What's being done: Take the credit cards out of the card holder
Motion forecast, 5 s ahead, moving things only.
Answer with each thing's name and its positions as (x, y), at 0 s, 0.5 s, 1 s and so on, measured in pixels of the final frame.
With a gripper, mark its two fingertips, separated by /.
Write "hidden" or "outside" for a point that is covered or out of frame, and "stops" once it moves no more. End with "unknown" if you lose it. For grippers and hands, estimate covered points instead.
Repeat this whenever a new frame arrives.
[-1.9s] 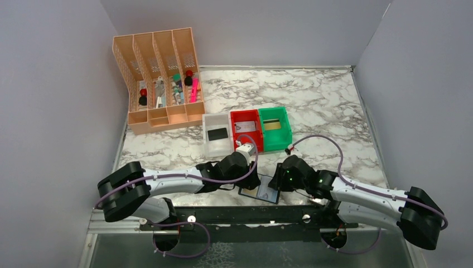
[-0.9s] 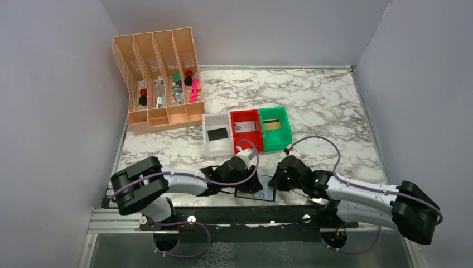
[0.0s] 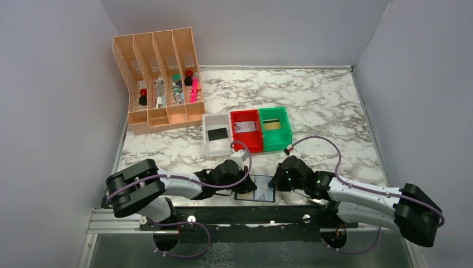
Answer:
silver credit card: (260, 189) (259, 189) (256, 188) (253, 188) (253, 188) (253, 188) (254, 188) (254, 188) (255, 188) (248, 180) (241, 177)
robot's left gripper: (256, 188)/(256, 188) (255, 188)/(255, 188) (251, 186)/(251, 186) (249, 186)/(249, 186) (249, 186)/(249, 186) (249, 187)/(250, 188) (250, 187)/(250, 187) (250, 187)/(251, 188) (250, 188)/(250, 188) (245, 179)/(245, 179) (238, 176)/(238, 176)
robot's right gripper: (269, 184)/(271, 184) (263, 185)/(265, 185) (263, 185)/(265, 185) (260, 185)/(264, 184) (255, 185)/(259, 185) (254, 184)/(257, 184) (256, 184)/(260, 184) (256, 184)/(259, 184) (254, 183)/(258, 183) (260, 185)/(264, 185) (250, 180)/(256, 179)

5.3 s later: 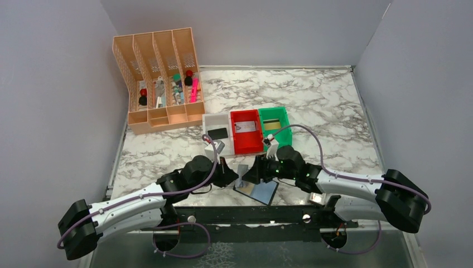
silver credit card: (241, 176) (243, 172) (245, 170) (245, 172) (248, 166) (251, 139) (247, 127) stops
robot's left gripper: (238, 175)/(238, 175) (240, 172)/(240, 172) (240, 170)/(240, 170) (240, 172)/(240, 172) (233, 170)/(241, 174) (206, 163)/(224, 163) (199, 164)/(218, 162) (199, 163)/(217, 161) (200, 163)/(218, 161) (201, 164)/(220, 163) (205, 165)/(223, 164)
robot's right gripper: (243, 178)/(250, 175) (242, 171)/(248, 168) (247, 177)/(248, 176) (247, 173)/(248, 173) (250, 172)/(250, 172) (252, 138)/(252, 138) (251, 123)/(251, 123) (251, 122)/(251, 122) (250, 126)/(252, 124) (251, 129)/(254, 124) (251, 120)/(258, 115)

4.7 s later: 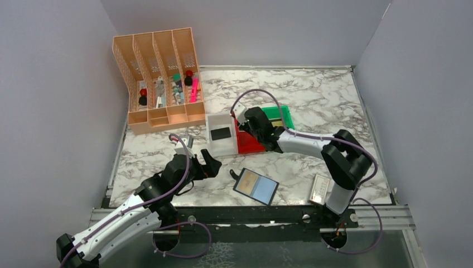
black card holder with clear sleeves: (256, 187) (256, 187) (255, 187) (252, 178) (249, 171) (248, 171) (248, 171) (249, 173) (254, 184) stops
gold credit card: (248, 183) (248, 183) (248, 183) (245, 175) (242, 170) (241, 170) (240, 170) (241, 172) (245, 184) stops
robot's left gripper: (202, 164)/(220, 163) (211, 167)/(228, 167) (226, 177)/(238, 178) (228, 175)/(239, 178) (222, 173)/(233, 174) (226, 171)/(238, 172) (231, 170)/(241, 172) (235, 174)/(237, 175) (236, 186)/(241, 187) (238, 179)/(244, 181) (240, 182)/(244, 183)
robot's right gripper: (250, 124)/(254, 119) (253, 141)/(260, 137) (259, 187)/(263, 186) (246, 178)/(250, 176) (249, 168)/(254, 166) (244, 169)/(248, 169) (245, 169)/(247, 169) (245, 175)/(246, 175) (251, 179)/(253, 179) stops

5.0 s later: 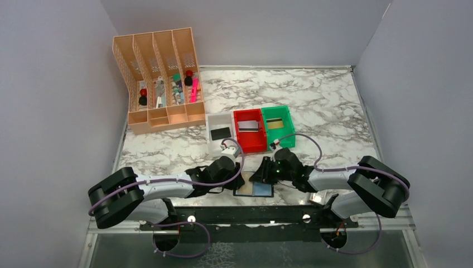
gold credit card: (246, 184) (247, 184) (249, 186) (248, 187) (247, 187) (246, 186) (248, 185) (251, 184) (254, 183) (262, 182) (263, 181)
robot's left gripper: (240, 182)/(244, 183) (242, 182)/(242, 182) (242, 184)/(242, 184) (239, 186)/(239, 186) (238, 186)/(238, 186) (238, 186)/(238, 186) (238, 185)/(240, 185) (245, 180)/(250, 182) (249, 182)/(253, 183) (258, 181)/(262, 183) (251, 182)/(257, 185)
robot's right gripper: (250, 180)/(252, 180) (254, 181)/(254, 181) (258, 182)/(258, 182) (261, 184)/(262, 184) (254, 183)/(254, 183) (252, 179)/(252, 179) (250, 178)/(250, 178) (251, 178)/(252, 178) (265, 173)/(270, 173) (276, 168)/(281, 168) (266, 180)/(271, 180)

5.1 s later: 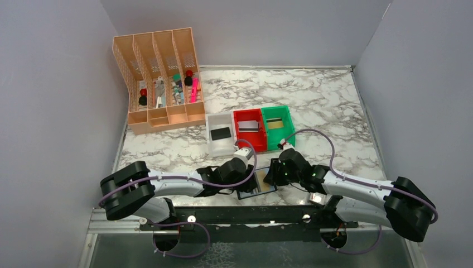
gold credit card: (262, 181) (261, 181) (260, 181) (259, 181) (259, 181) (257, 181) (255, 182) (254, 182) stops
robot's right gripper: (265, 180)/(270, 179) (263, 178)/(268, 178) (263, 177)/(268, 176) (264, 178)/(268, 177) (261, 178)/(265, 177) (260, 178)/(263, 178) stops

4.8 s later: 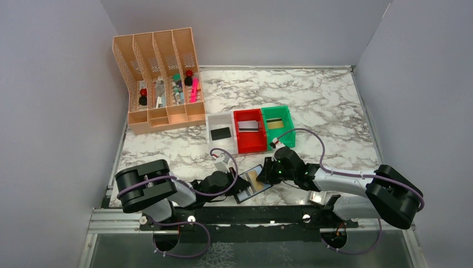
gold credit card: (253, 182) (249, 184) (245, 187) (245, 187) (245, 187) (246, 183) (246, 180) (245, 179) (249, 171) (264, 146) hidden
robot's left gripper: (250, 184)/(250, 184) (244, 186)/(244, 186) (240, 187)/(240, 187) (240, 188)/(240, 188) (240, 188)/(242, 188) (243, 185)/(243, 185) (244, 181)/(244, 181) (243, 181)/(243, 181) (236, 181)/(244, 183) (207, 165)/(225, 162) (207, 163)/(224, 161)
robot's right gripper: (257, 179)/(260, 179) (257, 179)/(260, 179) (257, 180)/(261, 179) (246, 184)/(250, 183) (244, 184)/(247, 184) (248, 182)/(252, 181) (248, 181)/(253, 179) (247, 183)/(248, 181) (250, 181)/(250, 181) (265, 150)/(265, 150) (279, 126)/(279, 126)

